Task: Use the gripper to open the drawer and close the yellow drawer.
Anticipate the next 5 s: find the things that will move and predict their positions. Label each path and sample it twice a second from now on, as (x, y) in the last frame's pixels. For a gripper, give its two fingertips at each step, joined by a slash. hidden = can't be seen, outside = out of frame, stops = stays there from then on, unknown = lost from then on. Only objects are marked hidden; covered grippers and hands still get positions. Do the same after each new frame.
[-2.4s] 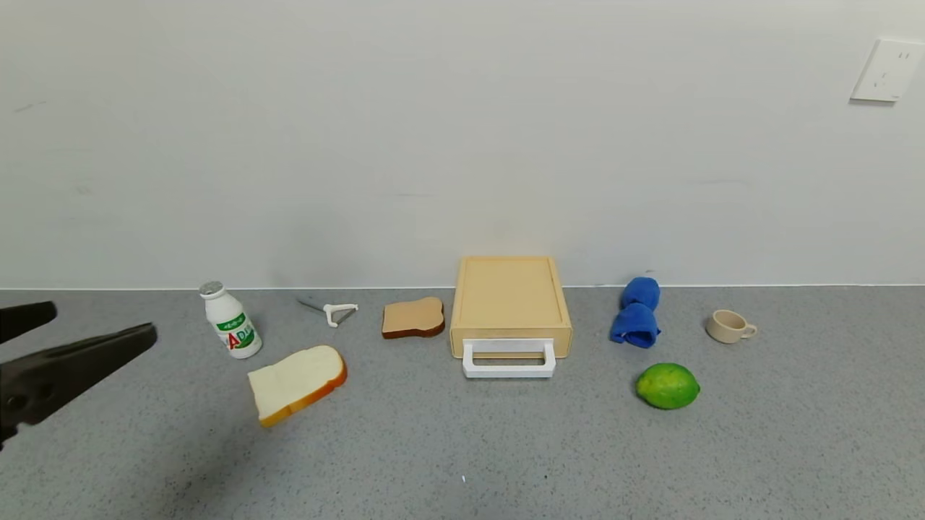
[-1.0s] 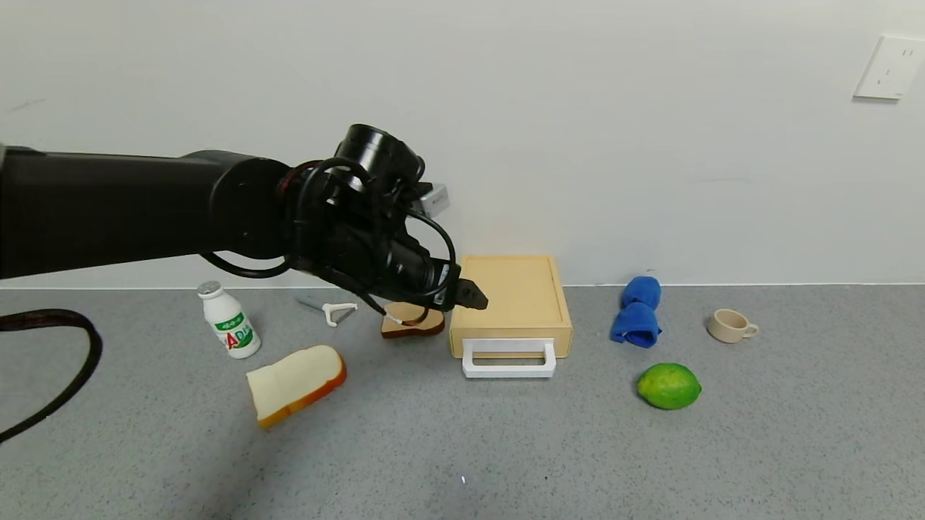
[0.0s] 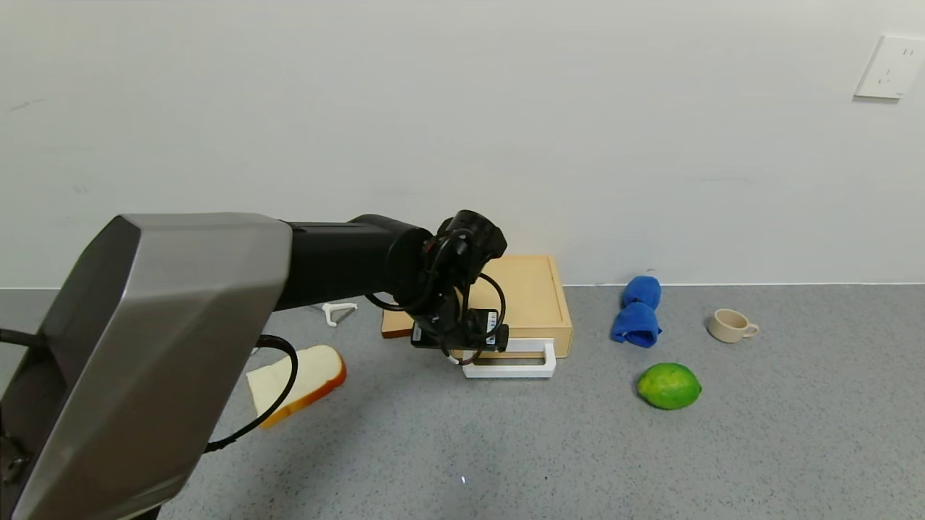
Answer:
yellow drawer with white handle: (510, 318) (510, 318) (510, 318) (510, 318) (510, 318) (511, 326) (513, 337) (514, 346) (516, 360) (518, 374) (520, 389)
robot's left gripper: (439, 345)/(501, 349) (441, 356)/(502, 353) (445, 357)/(504, 355) (444, 358)/(502, 357) (445, 366)/(503, 365) (445, 380)/(505, 381) (445, 395)/(507, 396) (446, 409)/(511, 410) (444, 424)/(511, 424) (441, 446)/(512, 446) (440, 464)/(514, 465)

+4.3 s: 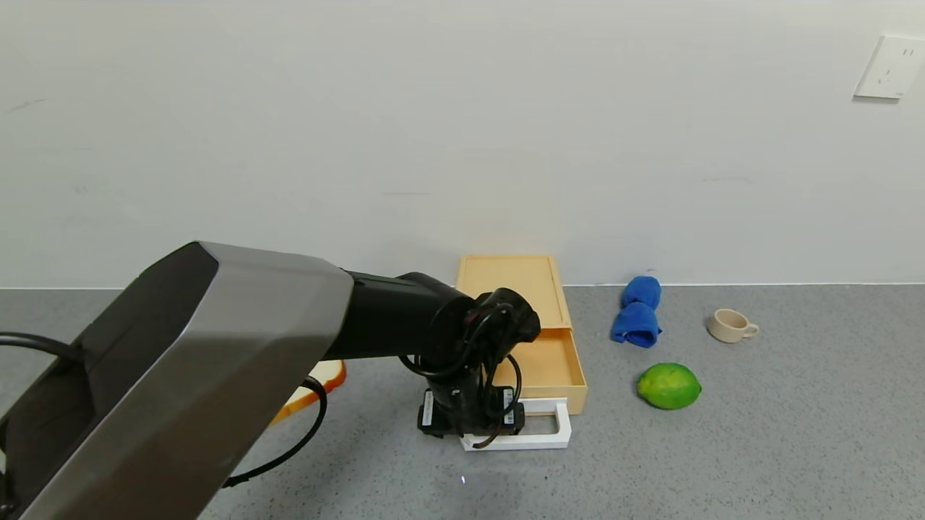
yellow drawer with white handle: (517, 370) (520, 384) (521, 399) stops
robot's left gripper: (442, 438)/(512, 439) (439, 457)/(512, 458) (439, 475)/(516, 477) (438, 475)/(516, 477) (430, 443)/(517, 451) (398, 389)/(483, 425) (389, 367)/(465, 407) (387, 366)/(465, 402) (407, 389)/(499, 397) (415, 408)/(510, 402) (438, 450)/(527, 441)

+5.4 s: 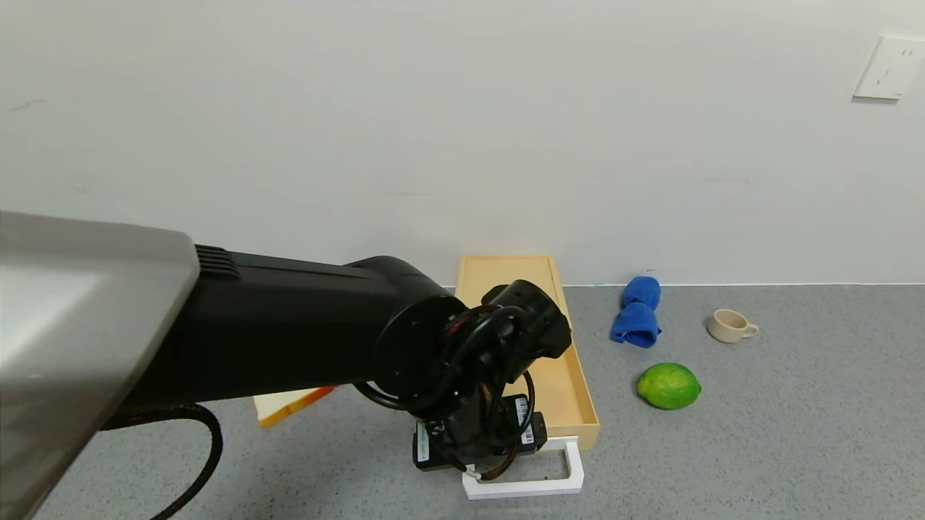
yellow drawer with white handle: (522, 403) (522, 403) (522, 403) (521, 401) (520, 393) (518, 387) (516, 381) (513, 369) (512, 359) (512, 346) (511, 332)
robot's left gripper: (446, 464)/(530, 452) (451, 471)/(530, 461) (451, 467)/(528, 457) (452, 458)/(526, 449) (452, 447)/(525, 438) (450, 438)/(521, 429) (449, 426)/(519, 419) (445, 413)/(513, 408) (444, 398)/(510, 394) (445, 381)/(508, 379) (443, 364)/(504, 363)

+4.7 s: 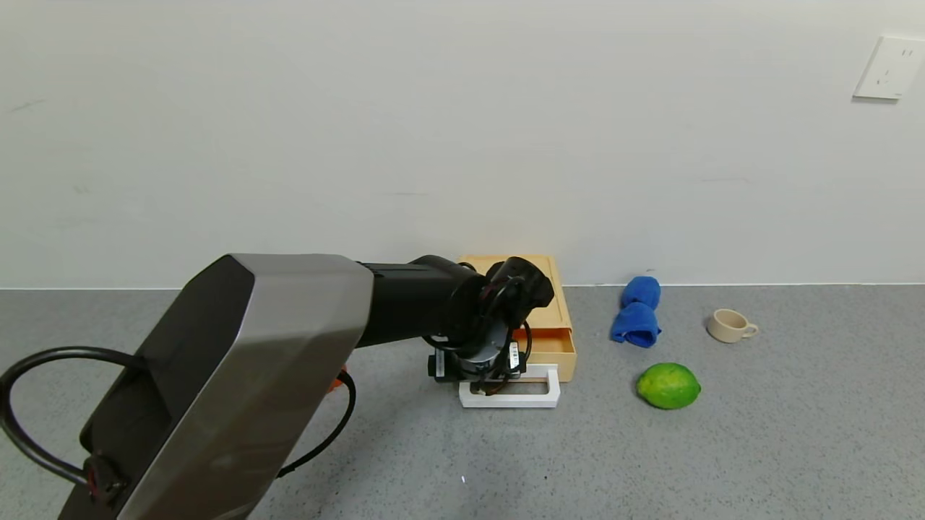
yellow drawer with white handle: (512, 339) (510, 326) (510, 319) stops
robot's left gripper: (445, 373)/(507, 372) (444, 353)/(504, 353) (441, 345)/(500, 345) (441, 343)/(499, 344) (430, 338)/(492, 341) (397, 295)/(471, 305) (339, 255)/(424, 263) (170, 256)/(260, 286) outside outside outside

